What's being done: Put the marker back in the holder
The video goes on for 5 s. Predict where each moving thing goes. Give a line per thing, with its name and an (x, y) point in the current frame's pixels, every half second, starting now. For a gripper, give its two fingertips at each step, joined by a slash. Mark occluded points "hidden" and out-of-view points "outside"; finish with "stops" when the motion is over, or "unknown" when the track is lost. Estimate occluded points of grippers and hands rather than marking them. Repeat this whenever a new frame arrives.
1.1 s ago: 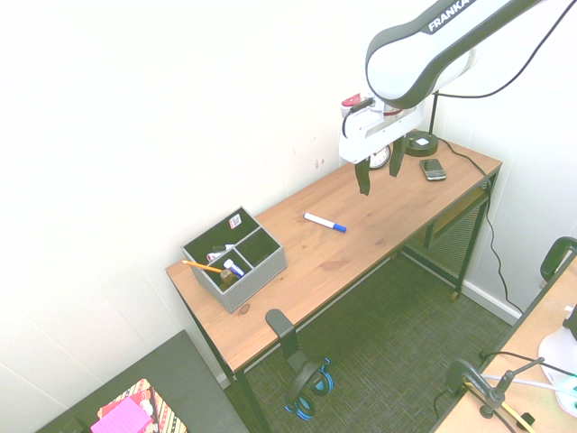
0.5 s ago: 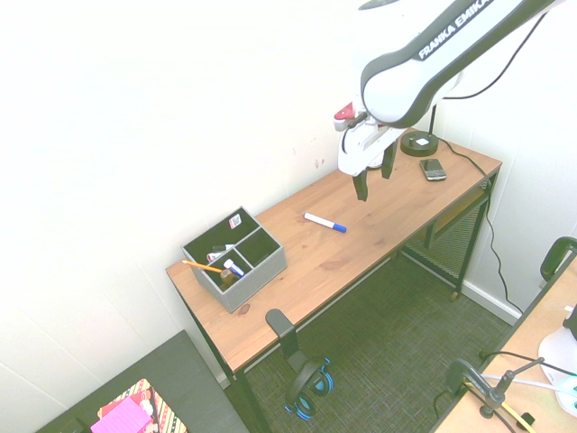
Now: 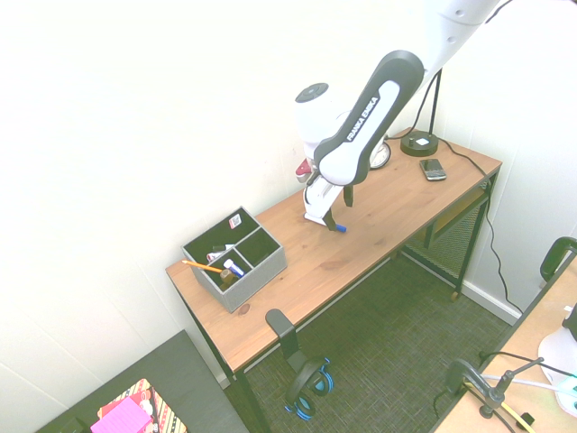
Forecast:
white marker with blue cap: (325, 223) (325, 223) (325, 223) (325, 224) (325, 223) (303, 213) (281, 236) (268, 249) (259, 257) (257, 258) (254, 265)
black two-finger gripper: (333, 230)/(350, 207) (322, 237)/(338, 215) (323, 236)/(334, 220) (325, 235)/(332, 224) (328, 229)/(332, 224) (305, 218)/(311, 212) (280, 241)/(288, 235) (268, 253)/(275, 248) (258, 261)/(265, 257) (255, 254)/(267, 250) (262, 230)/(284, 221)

